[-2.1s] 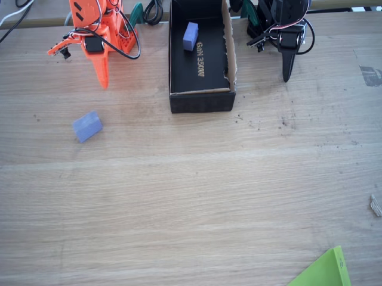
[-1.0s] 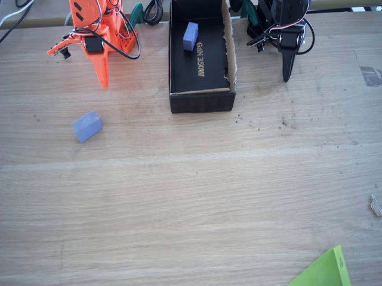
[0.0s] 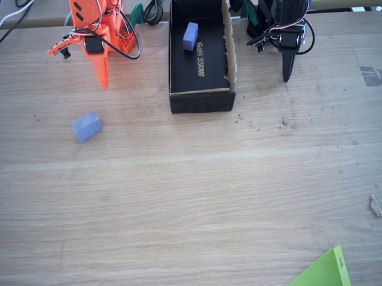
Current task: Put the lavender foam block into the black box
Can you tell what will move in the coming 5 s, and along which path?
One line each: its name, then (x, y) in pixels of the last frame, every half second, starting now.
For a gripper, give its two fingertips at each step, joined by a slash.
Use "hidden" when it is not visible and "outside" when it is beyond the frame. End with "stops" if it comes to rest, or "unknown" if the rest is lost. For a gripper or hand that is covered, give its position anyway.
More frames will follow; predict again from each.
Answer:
left gripper: (105, 89)/(106, 86) (104, 89)/(105, 86) (102, 89)/(103, 86) (97, 95)/(97, 92) (98, 94)/(98, 91) (99, 90)/(100, 88) (95, 88)/(96, 86) (84, 100)/(85, 97) (76, 105)/(78, 102) (71, 107)/(73, 104) (85, 107)/(87, 104)

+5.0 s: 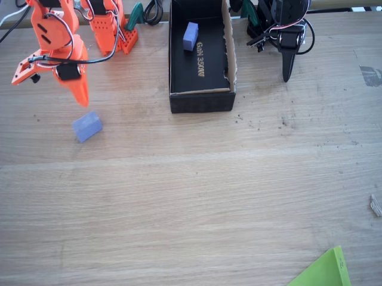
lavender foam block: (87, 126) (87, 126) (87, 126) (87, 126) (87, 126) (87, 126) (87, 126) (87, 125) (87, 120) (103, 95) (129, 57)
left gripper: (85, 107)/(87, 104) (79, 102)/(80, 99) (80, 97)/(81, 94) (82, 104)/(80, 94) (86, 119)/(81, 97) (86, 125)/(82, 102) (84, 136)/(81, 111) (84, 143)/(82, 118) (84, 133)/(82, 117) (102, 107)/(98, 95) (132, 69)/(124, 60)

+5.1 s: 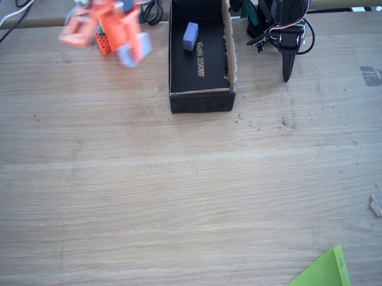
lavender foam block: (134, 49) (185, 36) (194, 62) (195, 70) stops
left gripper: (138, 61)/(130, 52) (194, 38)/(180, 39) (212, 34)/(186, 35) (180, 45)/(159, 45) (137, 59)/(126, 58) (93, 72)/(93, 71) (93, 89)/(94, 86) (98, 92)/(99, 89) (102, 89)/(103, 87) stops

